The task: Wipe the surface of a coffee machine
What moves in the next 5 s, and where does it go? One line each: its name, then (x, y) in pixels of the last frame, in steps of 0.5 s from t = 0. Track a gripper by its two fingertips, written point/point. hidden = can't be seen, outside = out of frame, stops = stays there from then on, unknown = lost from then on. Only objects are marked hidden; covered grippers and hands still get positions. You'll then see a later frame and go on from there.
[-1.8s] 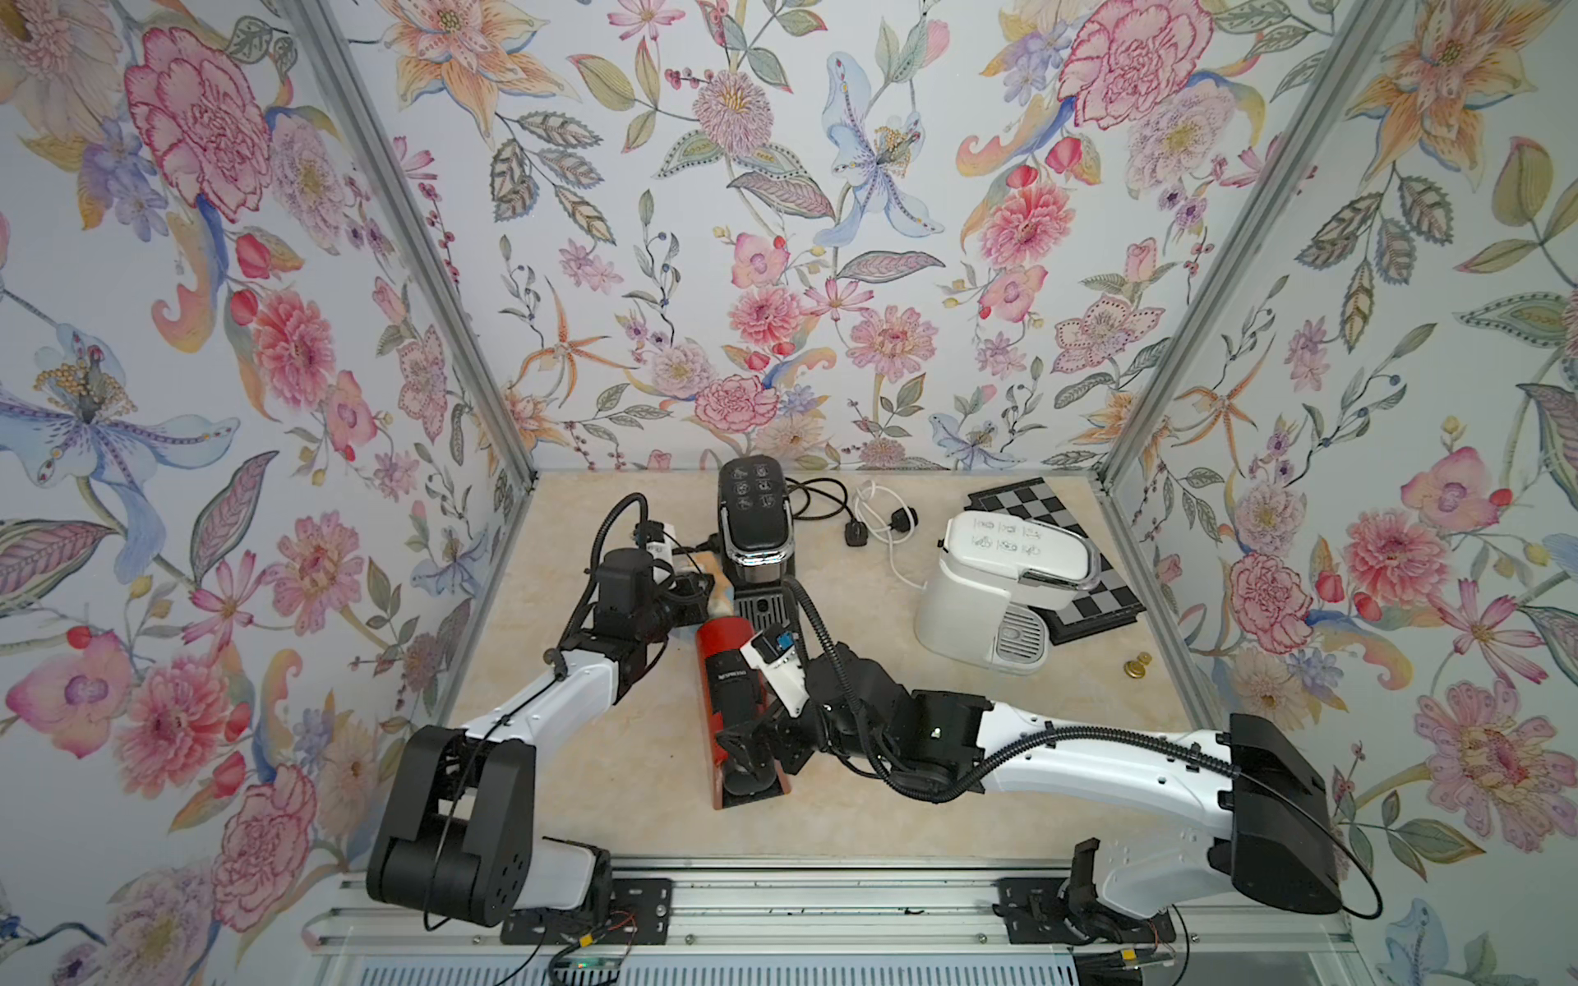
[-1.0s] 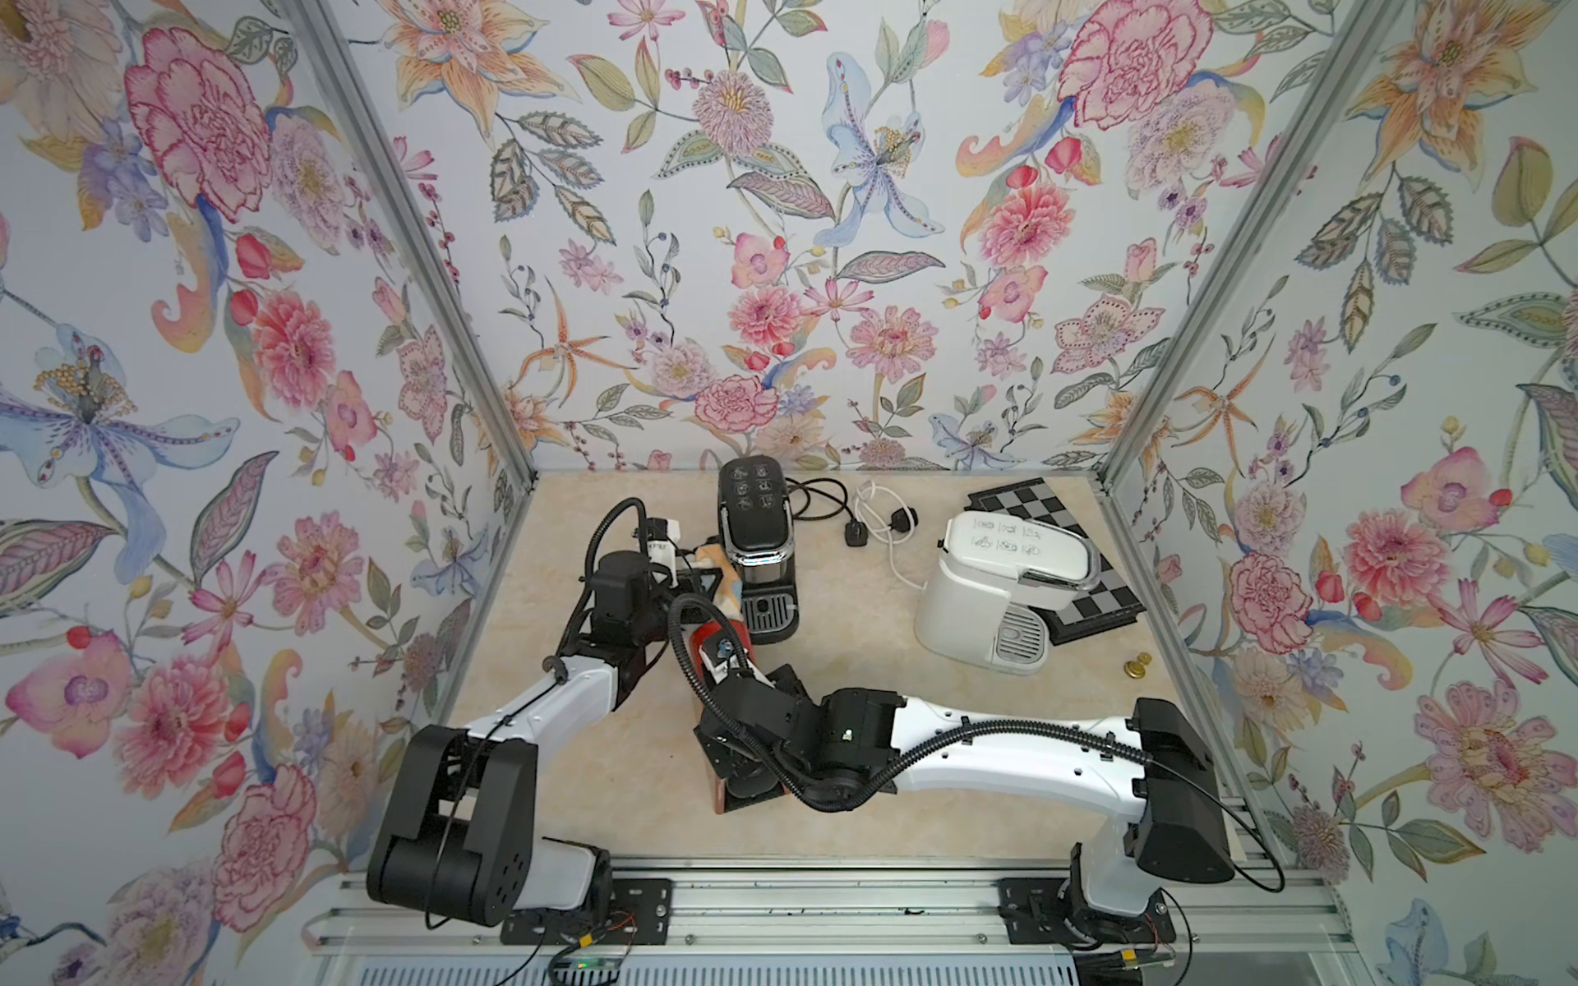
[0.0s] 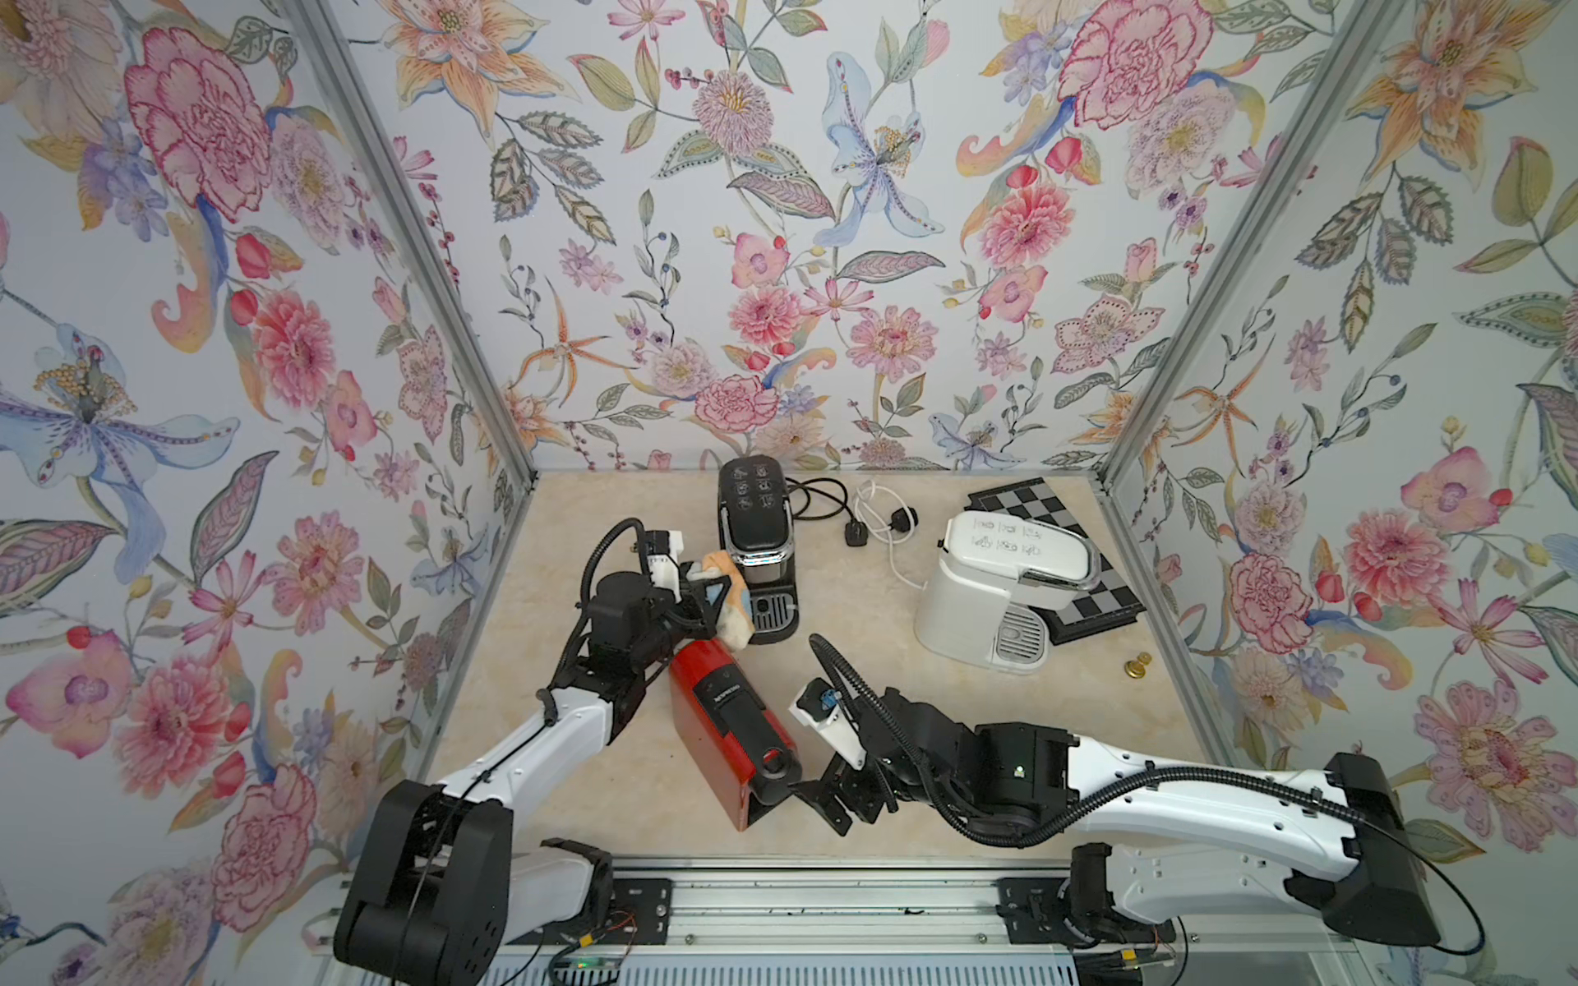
red coffee machine: (732, 730) (732, 730) (732, 730) (736, 732) (757, 732) (769, 732) stops
pastel patterned cloth: (725, 599) (725, 599) (724, 602) (725, 606) (750, 617) (736, 631) (673, 650) (656, 670) (674, 673) hidden (681, 663)
robot's left gripper: (722, 582)/(731, 582) (720, 585)/(728, 585) (716, 587)/(725, 587) (716, 591)/(724, 591) (740, 606)/(748, 607) (748, 615)/(755, 616) (663, 646)/(673, 643) (652, 671)/(662, 668) (679, 661)/(689, 660) (686, 722)/(695, 719) (690, 714)/(699, 711)
robot's right gripper: (791, 787)/(830, 719) (806, 801)/(837, 750) (778, 775)/(799, 744) (784, 759)/(792, 743) (819, 732)/(824, 721) (871, 673)/(888, 654) (878, 683)/(905, 655) (812, 654)/(843, 613) (759, 686)/(791, 639) (751, 690)/(780, 642) (750, 694)/(779, 645)

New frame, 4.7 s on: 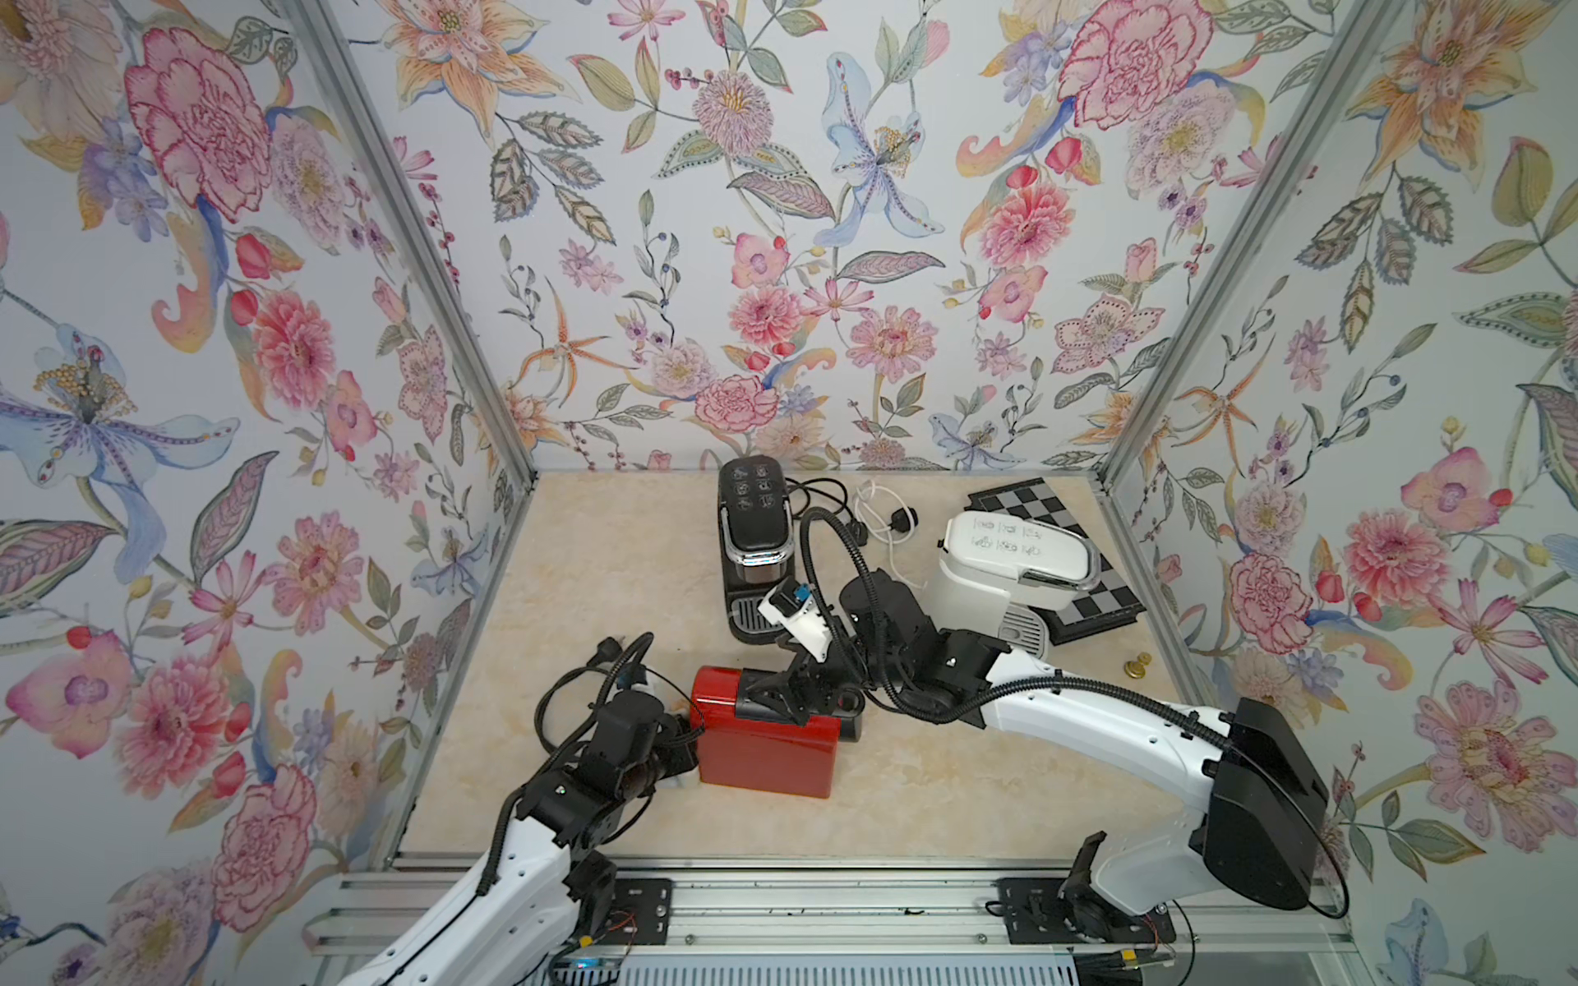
pastel patterned cloth: hidden (681, 663) (681, 651) (690, 666) hidden (678, 646) (720, 683) (798, 753) (814, 781) (779, 740) (827, 732)
robot's left gripper: (688, 730)/(697, 727) (687, 666)/(697, 664) (689, 650)/(698, 648) (702, 667)/(710, 664) (700, 696)/(708, 693) (681, 640)/(691, 639) (719, 660)/(727, 665) (816, 752)/(823, 761) (809, 780)/(817, 788) (772, 722)/(782, 729) (827, 717)/(836, 728)
robot's right gripper: (750, 692)/(779, 644) (750, 694)/(779, 645) (749, 695)/(778, 646) (750, 697)/(777, 648) (750, 695)/(778, 646) (765, 673)/(795, 633) (793, 646)/(824, 612) (789, 655)/(820, 624) (792, 655)/(821, 626) (797, 652)/(826, 625) (844, 603)/(879, 584)

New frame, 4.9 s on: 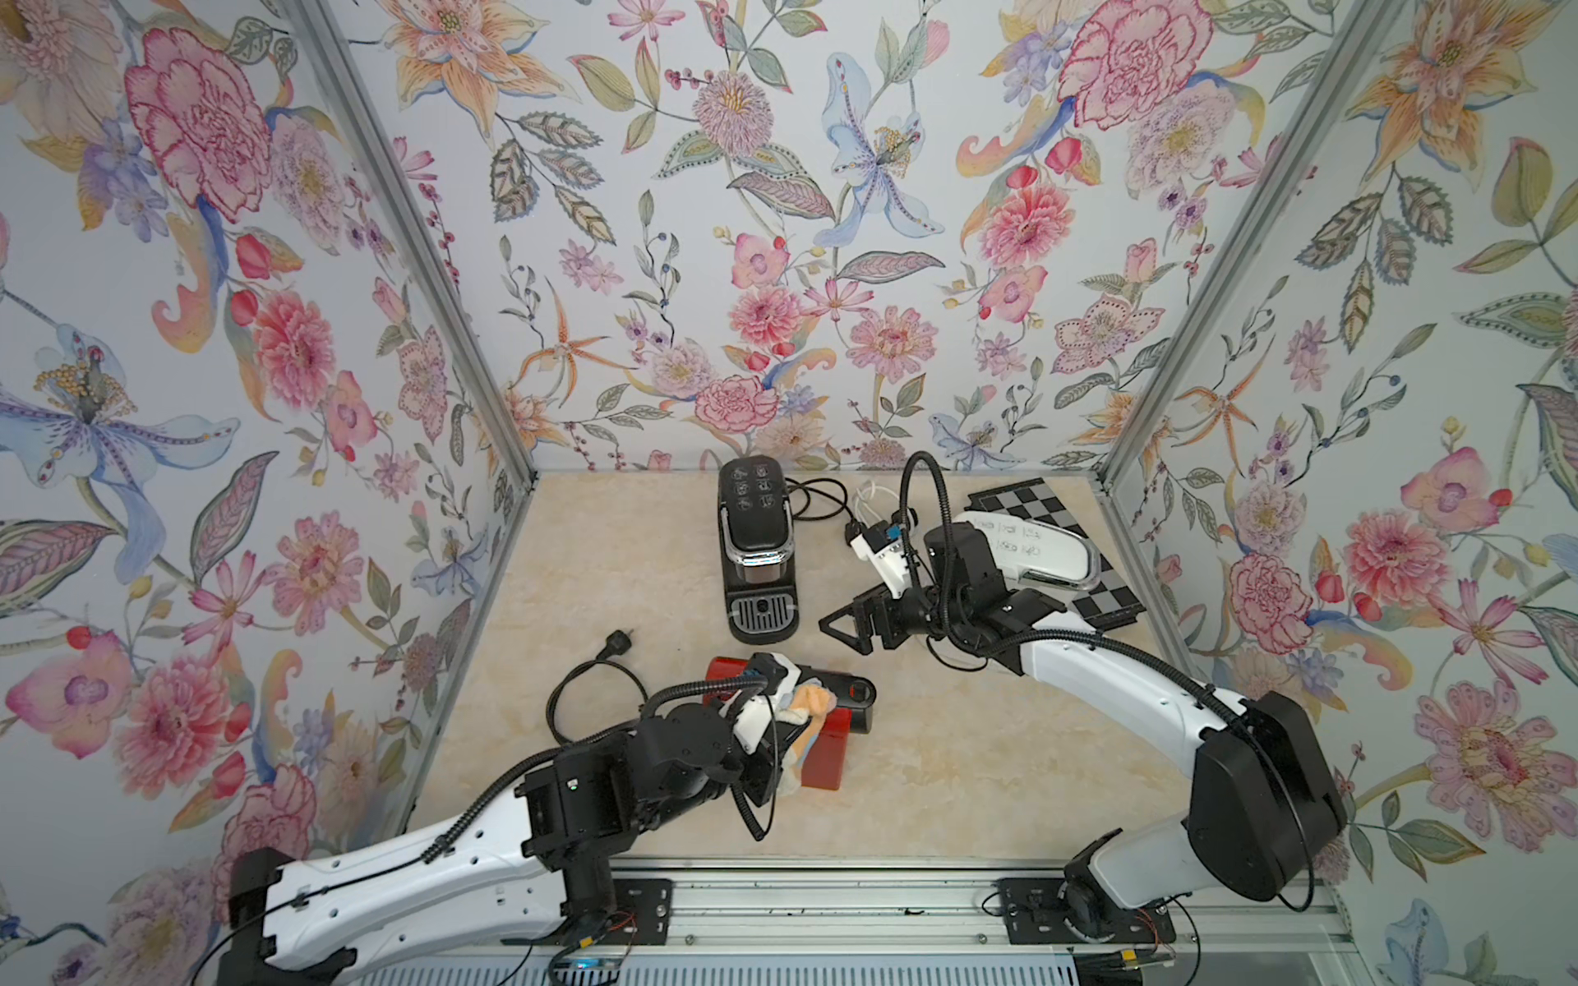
red coffee machine: (782, 722) (782, 722) (782, 722) (773, 719) (731, 700) stops
pastel patterned cloth: (804, 727) (919, 751) (942, 786) (961, 793) stops
black power cord: (597, 698) (597, 698) (597, 698) (591, 699) (561, 704) (551, 709) stops
robot's left gripper: (798, 709)/(807, 719) (931, 744)/(938, 756) (960, 747)/(971, 767) (925, 681)/(967, 748) (794, 578)/(848, 621) (817, 582)/(859, 632) (763, 514)/(822, 547) (639, 576)/(706, 562) (642, 607)/(708, 591) (669, 600)/(736, 586) (696, 595)/(762, 581)
robot's right gripper: (819, 626)/(852, 605) (970, 539)/(1012, 535) (992, 561)/(1034, 563) (952, 574)/(994, 568) (855, 587)/(899, 562) (835, 583)/(882, 559) (832, 586)/(879, 562) (826, 590)/(872, 564) (820, 593)/(865, 567) (799, 618)/(841, 590) (825, 588)/(875, 566)

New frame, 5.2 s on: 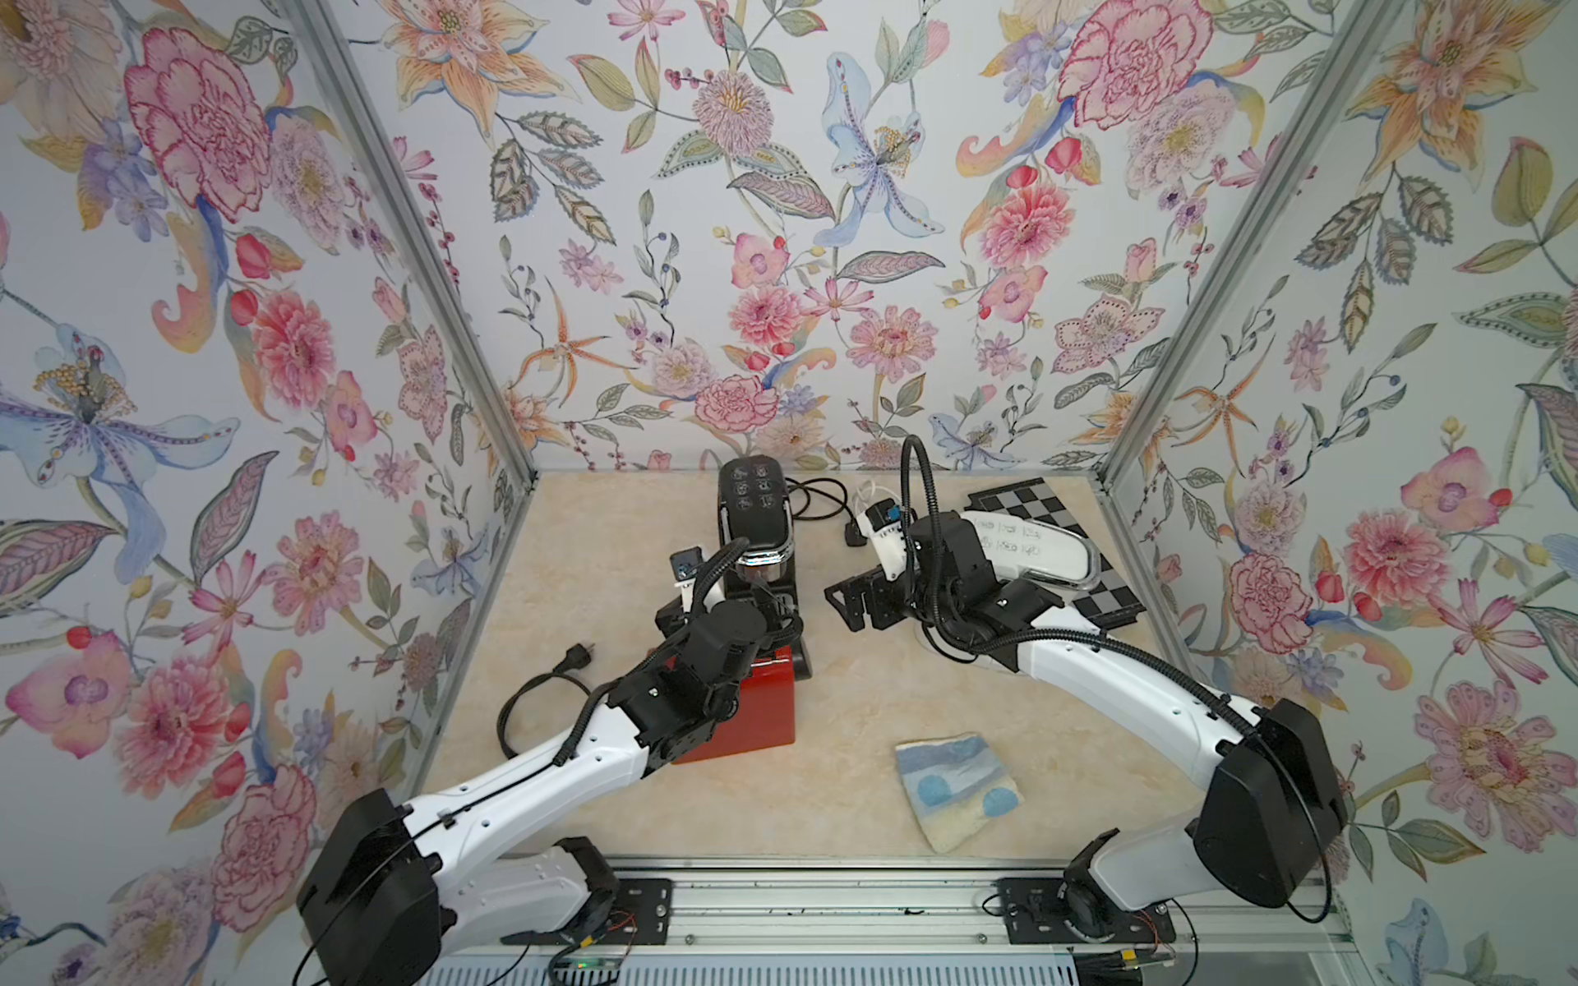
robot's left gripper: (694, 596)/(761, 579) (707, 605)/(778, 592) (714, 606)/(783, 595) (659, 625)/(732, 613) (519, 630)/(585, 592) (499, 652)/(558, 616) (504, 637)/(567, 606) (539, 617)/(605, 601) stops
robot's right gripper: (827, 593)/(877, 570) (843, 589)/(895, 569) (848, 589)/(899, 570) (835, 600)/(884, 573) (841, 659)/(880, 615) (885, 668)/(927, 624) (936, 627)/(988, 600) (960, 624)/(1017, 607) (972, 611)/(1030, 597) (984, 640)/(1045, 630) (994, 614)/(1057, 609)

